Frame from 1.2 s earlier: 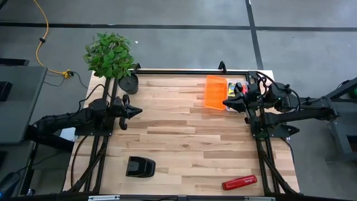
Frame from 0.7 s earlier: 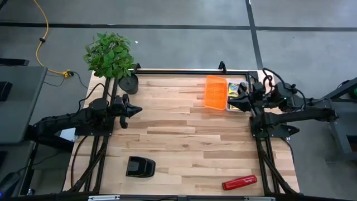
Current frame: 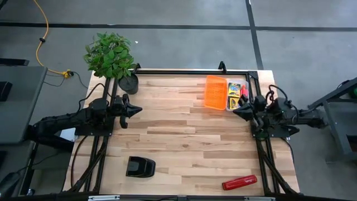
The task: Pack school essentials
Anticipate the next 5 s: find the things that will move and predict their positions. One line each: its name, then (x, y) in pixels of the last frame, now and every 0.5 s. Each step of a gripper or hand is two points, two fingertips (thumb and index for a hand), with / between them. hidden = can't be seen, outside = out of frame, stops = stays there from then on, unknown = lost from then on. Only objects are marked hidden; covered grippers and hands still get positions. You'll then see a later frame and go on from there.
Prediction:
robot's left gripper: (142, 110)/(142, 110) (142, 110)/(142, 110) (142, 110)/(142, 110) (142, 110)/(142, 110) (142, 110)/(142, 110) (142, 110)/(142, 110) (142, 110)/(142, 110) (142, 110)/(142, 110) (142, 111)/(142, 111) (138, 125)/(138, 125) (139, 125)/(139, 125)
robot's right gripper: (233, 111)/(233, 111) (230, 117)/(230, 117) (225, 121)/(225, 121) stops

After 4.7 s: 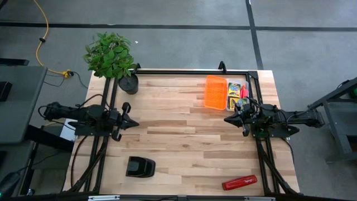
human hand: outside outside outside outside outside outside outside outside (6, 168)/(18, 169) (7, 174)/(17, 175) (8, 176)/(18, 177)
robot's right gripper: (224, 120)/(224, 120) (224, 120)/(224, 120) (224, 120)/(224, 120) (224, 120)/(224, 120) (224, 110)/(224, 110) stops

